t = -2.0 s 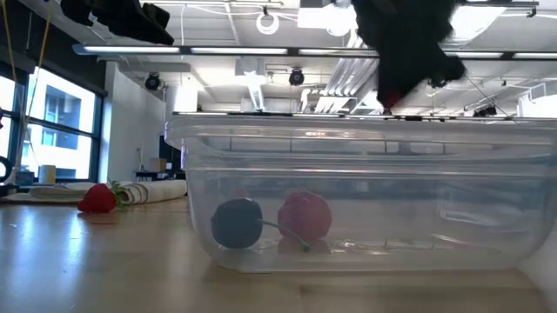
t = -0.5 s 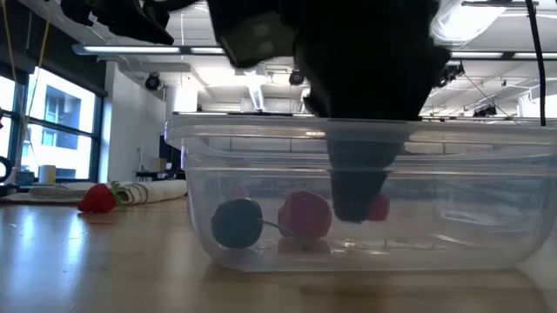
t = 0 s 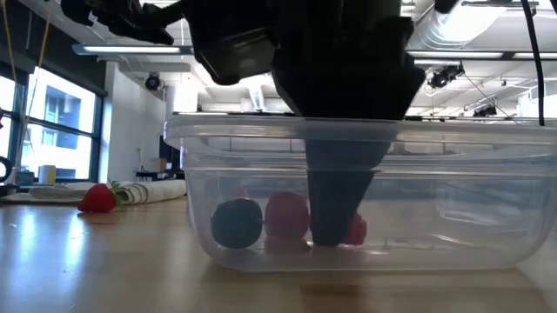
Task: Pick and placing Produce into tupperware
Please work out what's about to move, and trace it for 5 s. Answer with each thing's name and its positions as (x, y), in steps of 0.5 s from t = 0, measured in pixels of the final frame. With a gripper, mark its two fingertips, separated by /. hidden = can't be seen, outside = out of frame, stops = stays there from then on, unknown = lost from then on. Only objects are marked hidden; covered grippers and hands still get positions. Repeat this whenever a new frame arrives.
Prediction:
red cherry: (287, 216) (279, 215) (274, 214) stops
red raspberry: (344, 226) (323, 226) stops
robot's right gripper: (321, 250)/(320, 244) (303, 249)/(304, 242) (315, 239)/(314, 233) (316, 33)/(316, 54) (297, 17)/(304, 24) (284, 89)/(293, 94) (282, 165)/(291, 169) (289, 177)/(298, 180) (282, 177)/(296, 181) (285, 195)/(298, 197) (282, 195)/(296, 195)

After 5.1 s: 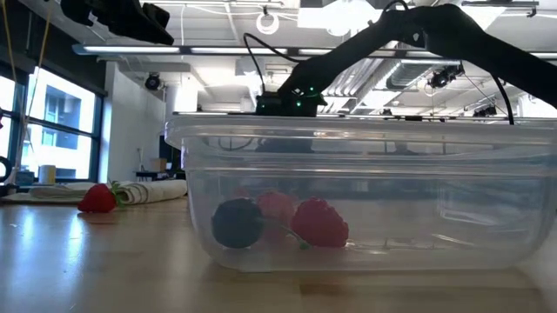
small red berry: hidden hidden hidden hidden hidden hidden (335, 47) hidden hidden (361, 187) (358, 194)
robot's right gripper: (283, 195)/(296, 195) (287, 196)/(298, 196) (286, 196)/(297, 197) (286, 196)/(297, 197) (288, 196)/(296, 197) (283, 148)/(291, 151) (315, 83)/(323, 86) outside (388, 35)/(390, 64) (362, 160)/(369, 176) (341, 213)/(346, 219)

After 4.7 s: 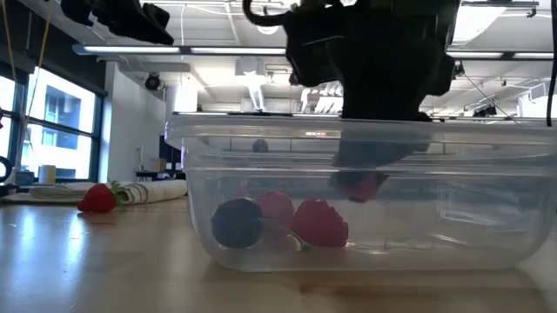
clear plastic container: (366, 193) (361, 191) (356, 190) (351, 188) (358, 191) (363, 193) stops
dark cherry: (237, 223) (232, 223) (226, 223) (221, 223) (234, 225) stops
red cherry: (273, 214) (268, 214) (263, 214) (258, 215) (265, 215) stops
small red berry: (361, 187) (356, 199) (351, 211) (346, 223) stops
robot's right gripper: (345, 190)/(352, 203) (347, 239)/(350, 240) (332, 240)/(337, 241) (334, 241)/(340, 243) (329, 240)/(337, 242) (330, 190)/(337, 199) outside/(355, 36) outside outside/(474, 12) (462, 16)/(440, 34) (440, 41)/(420, 52)

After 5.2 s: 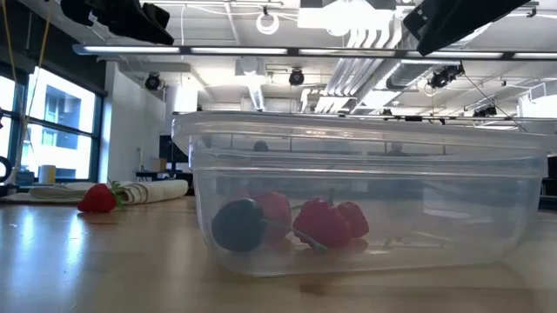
strawberry with green leaves: (101, 198) (101, 198) (101, 198) (101, 198) (101, 198) (101, 198) (101, 198) (103, 198) (108, 198) (115, 198) (121, 197)
robot's left gripper: (171, 42)/(171, 42) (176, 36)/(176, 36) outside outside (113, 67)/(113, 67) (78, 139)/(63, 135) (69, 177)/(42, 169) (87, 193)/(69, 189) (89, 214)/(71, 214) (104, 213)/(87, 212) (133, 209)/(118, 209)

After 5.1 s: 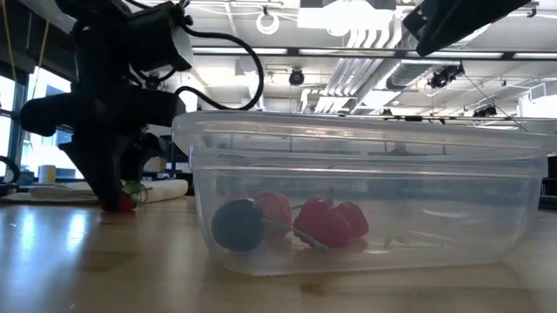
clear plastic container: (363, 193) (363, 193) (363, 193) (363, 193) (363, 193) (363, 193) (363, 193) (362, 193) (355, 192) (349, 191) (349, 191)
dark cherry: (238, 225) (238, 225) (238, 225) (238, 225) (238, 225) (238, 225) (238, 225) (236, 225) (230, 224) (225, 223) (225, 223)
red cherry: (269, 216) (269, 216) (269, 216) (269, 216) (269, 216) (269, 216) (269, 216) (268, 216) (263, 215) (258, 215) (258, 215)
red raspberry: (321, 223) (321, 223) (321, 223) (321, 223) (321, 223) (321, 223) (321, 223) (320, 223) (313, 223) (306, 223) (306, 223)
small red berry: (349, 221) (349, 221) (349, 221) (349, 221) (349, 221) (349, 221) (349, 221) (348, 221) (340, 219) (332, 218) (331, 218)
strawberry with green leaves: (122, 197) (149, 136) (176, 74) (203, 12) hidden hidden (391, 113) (381, 184) (381, 198) (380, 212) (377, 213)
robot's left gripper: (130, 210)/(115, 210) (127, 210)/(113, 211) (129, 199)/(112, 192) (218, 20)/outside outside (367, 37)/(348, 15) (399, 134)/(393, 129) (388, 199)/(378, 202) (369, 210)/(353, 215) (381, 205)/(358, 211) (369, 155)/(348, 147)

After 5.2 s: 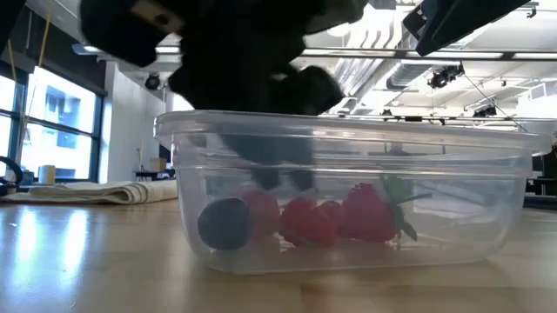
clear plastic container: (349, 191) (307, 190) (276, 190) (270, 190) stops
dark cherry: (225, 223) (199, 221) (179, 216) (166, 216) stops
red cherry: (258, 215) (238, 211) (219, 210) (212, 210) stops
red raspberry: (306, 223) (273, 217) (247, 214) (242, 214) stops
small red berry: (331, 217) (307, 215) (283, 212) (278, 211) stops
strawberry with green leaves: (375, 213) (338, 210) (309, 208) (304, 208) stops
robot's left gripper: (301, 188)/(270, 185) (245, 198)/(208, 197) (239, 183)/(203, 182) (242, 62)/(216, 55) (241, 26)/(230, 22) (251, 54)/(240, 48) (254, 101)/(243, 98) (249, 152)/(235, 151) (251, 178)/(235, 177) (248, 188)/(232, 186) (250, 194)/(234, 192)

